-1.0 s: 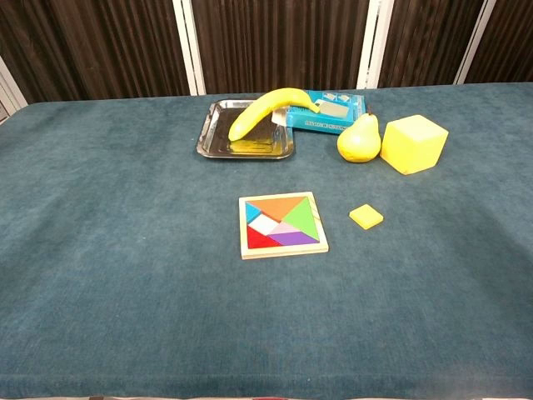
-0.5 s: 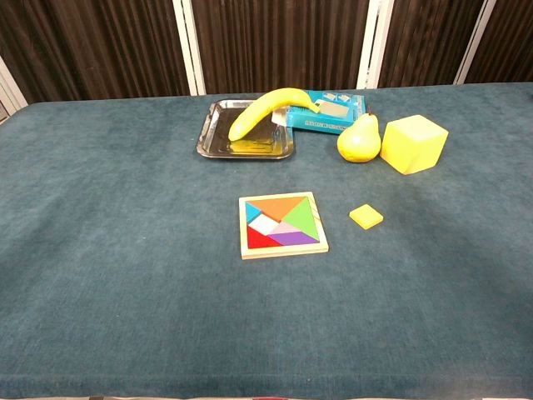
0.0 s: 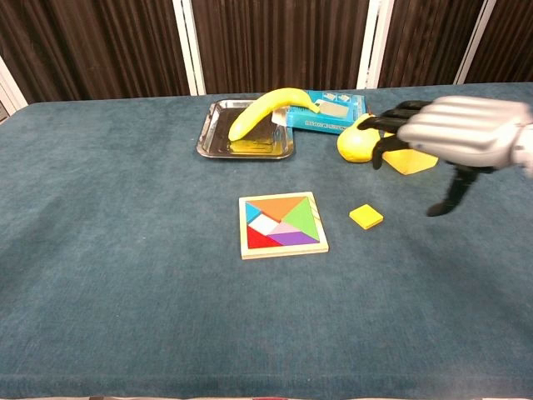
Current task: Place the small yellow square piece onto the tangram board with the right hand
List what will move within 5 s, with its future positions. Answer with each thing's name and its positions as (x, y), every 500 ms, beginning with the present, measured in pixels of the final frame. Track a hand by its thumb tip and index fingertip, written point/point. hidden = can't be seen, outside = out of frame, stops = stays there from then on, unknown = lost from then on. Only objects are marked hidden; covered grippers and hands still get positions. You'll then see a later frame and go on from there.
small yellow square piece: (366, 217) (366, 217) (366, 217) (366, 217) (366, 217) (364, 217) (333, 204) (282, 207) (267, 215) (265, 219) (263, 223)
right robot hand: (429, 212)/(376, 167) (381, 223)/(349, 194) (377, 228)/(350, 203) (377, 228)/(356, 208) (375, 227)/(356, 208) (372, 227)/(354, 208) (342, 215)/(322, 195) (290, 219)/(271, 198) (275, 226)/(257, 206) (274, 228)/(253, 207) (281, 223)/(246, 190)

